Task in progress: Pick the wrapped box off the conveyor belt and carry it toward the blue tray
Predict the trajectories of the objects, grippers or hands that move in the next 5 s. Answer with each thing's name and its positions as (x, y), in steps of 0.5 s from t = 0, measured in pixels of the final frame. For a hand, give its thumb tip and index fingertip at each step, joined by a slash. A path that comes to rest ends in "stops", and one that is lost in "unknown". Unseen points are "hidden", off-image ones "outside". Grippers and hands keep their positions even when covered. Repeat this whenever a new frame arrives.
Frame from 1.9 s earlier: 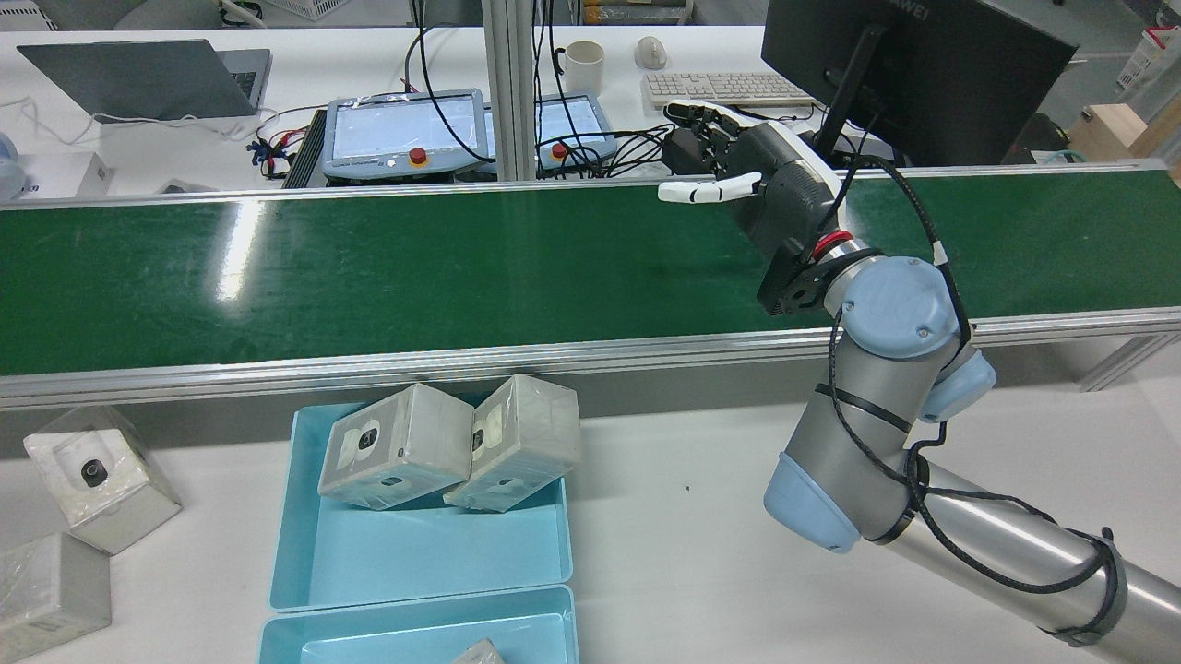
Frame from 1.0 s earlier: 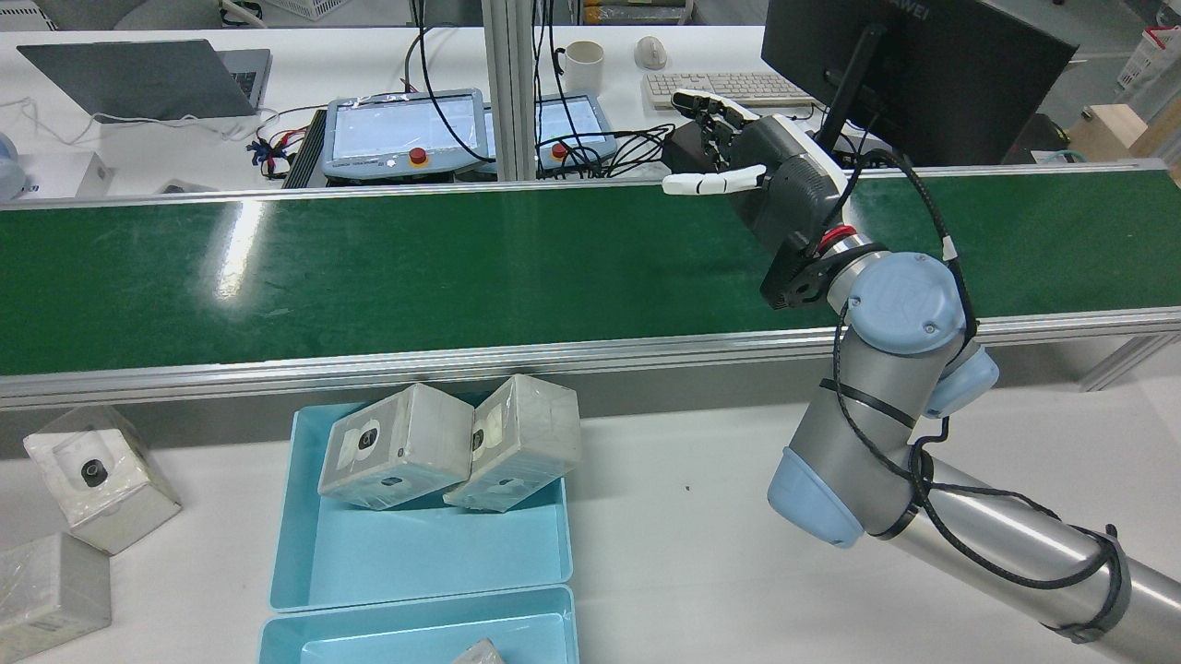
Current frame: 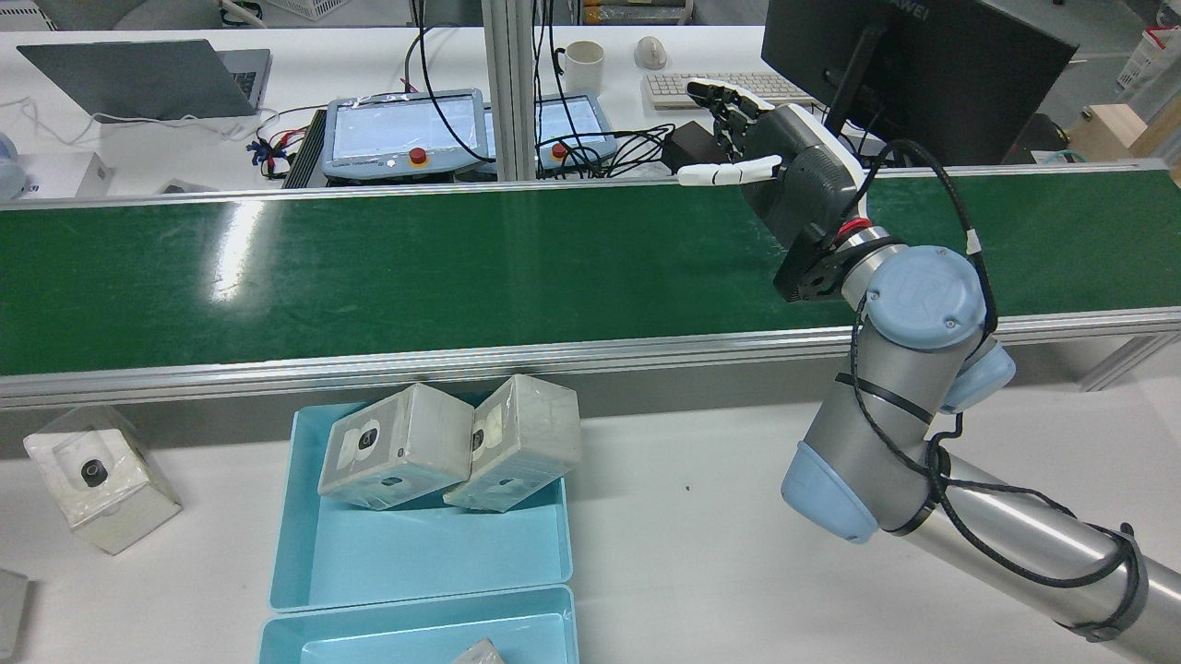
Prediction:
plastic-wrapped white box: (7, 614) hidden hidden (8, 252) (21, 240) (33, 229) (50, 220) (75, 217) (106, 216) (141, 215) (180, 212)
five-fingered robot hand: (677, 175)/(687, 87) (674, 179)/(681, 92) (667, 172)/(672, 87) (660, 170)/(663, 86) (653, 177)/(653, 95) (646, 184)/(644, 103) (643, 191)/(640, 111) (646, 201)/(643, 116) (645, 211)/(641, 124) stops

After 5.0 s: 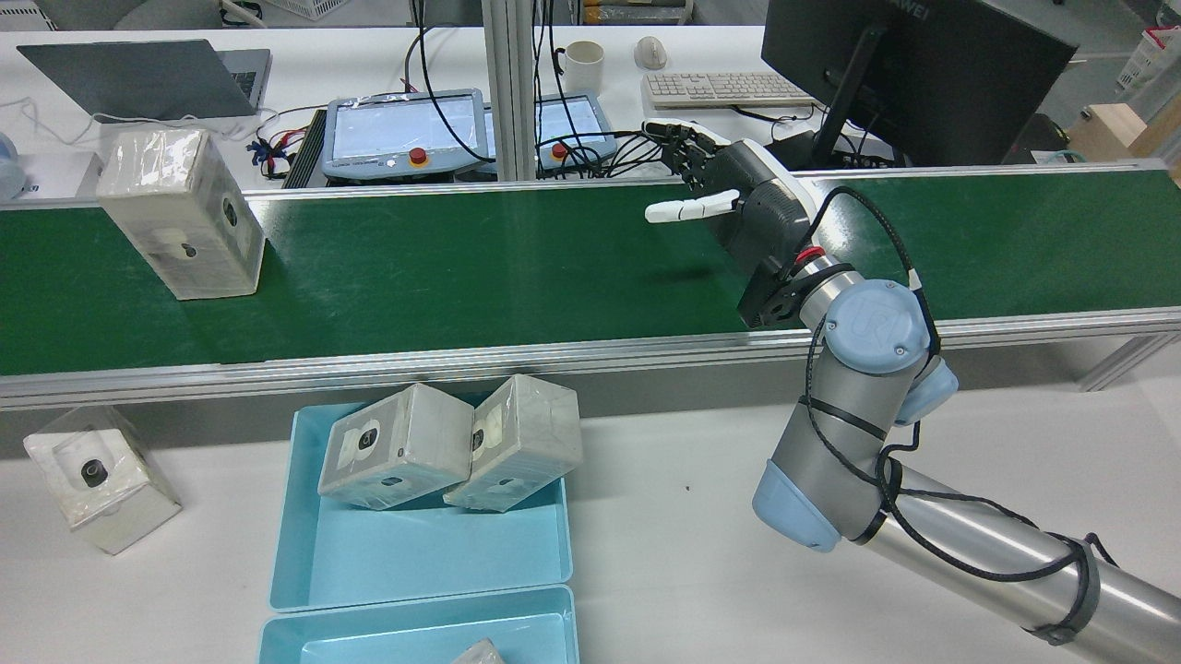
plastic-wrapped white box: (183, 212) (219, 210) (256, 208) (293, 208) (328, 207) (365, 206) (401, 204) (434, 203) (470, 202) (506, 201) (542, 199)

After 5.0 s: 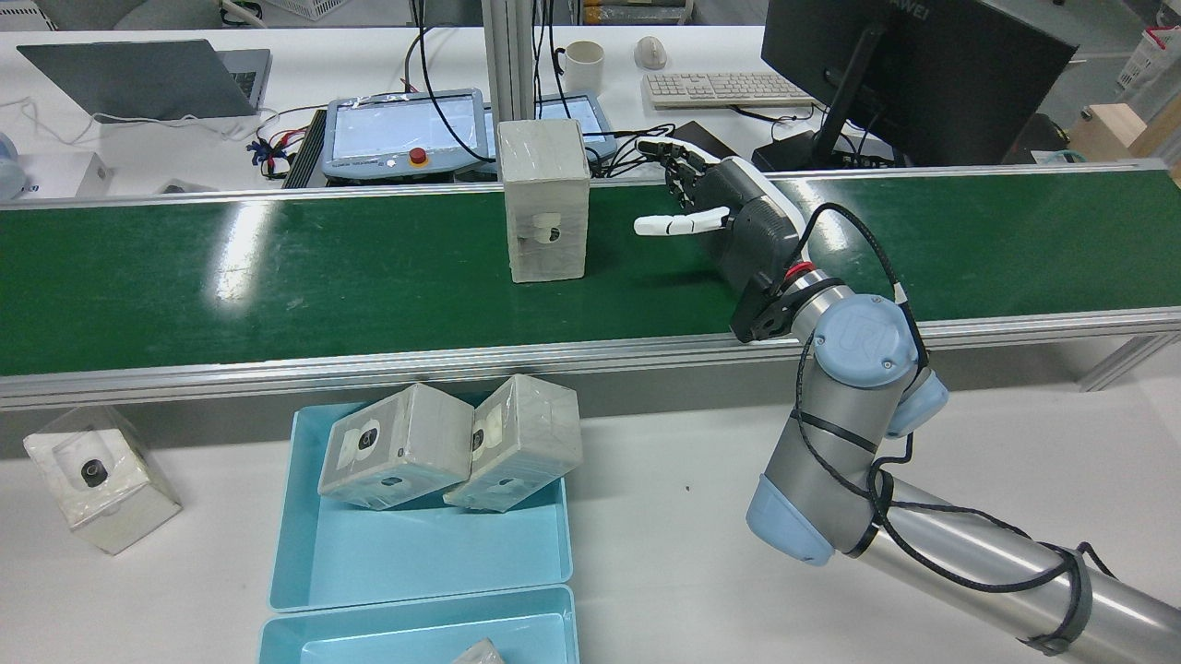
plastic-wrapped white box: (544, 199) (579, 198) (612, 197) (643, 195) (665, 190) (658, 169) (548, 173) (416, 221) (359, 293) (331, 338) (305, 381)
five-fingered robot hand: (635, 227)/(637, 146) (635, 227)/(638, 147) (635, 227)/(638, 148) (638, 227)/(642, 149) (638, 225)/(647, 150) (637, 215)/(646, 136) (540, 229)/(543, 131) (427, 288)/(417, 167) (383, 366)/(362, 231) (361, 411)/(335, 278) (343, 448)/(313, 315)

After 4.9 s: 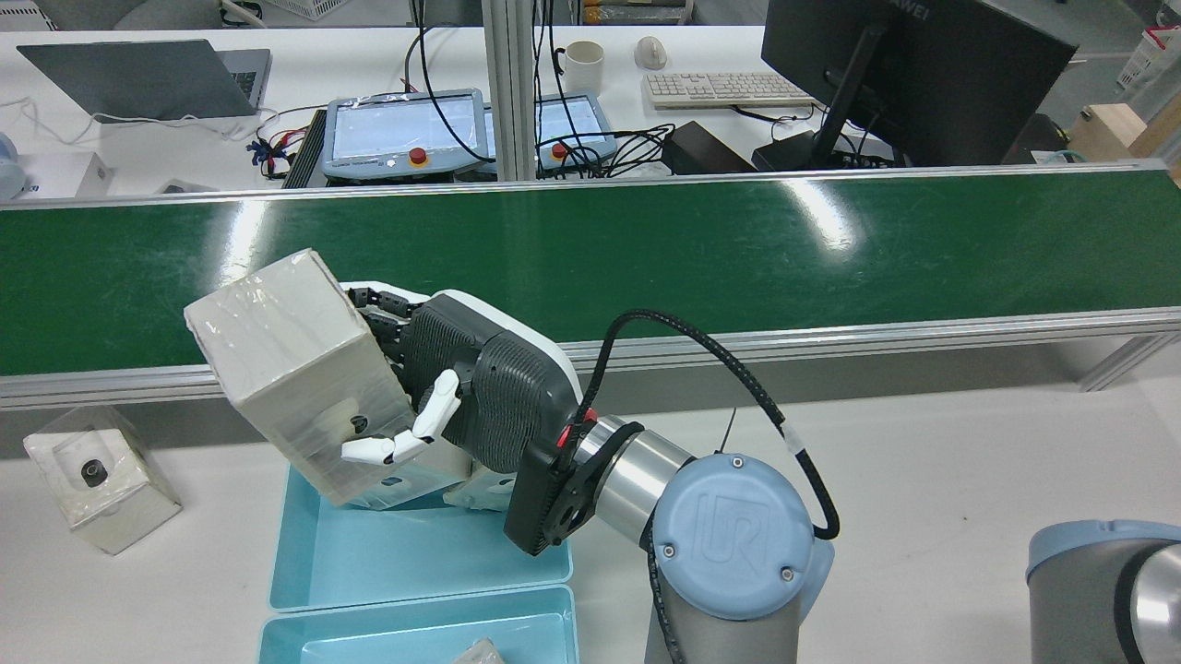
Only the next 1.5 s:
plastic-wrapped white box: (306, 376) (295, 409) (283, 441) (271, 473)
five-fingered robot hand: (341, 450)/(312, 319) (352, 438)/(320, 290) (362, 426)/(329, 260) (373, 413)/(337, 231)

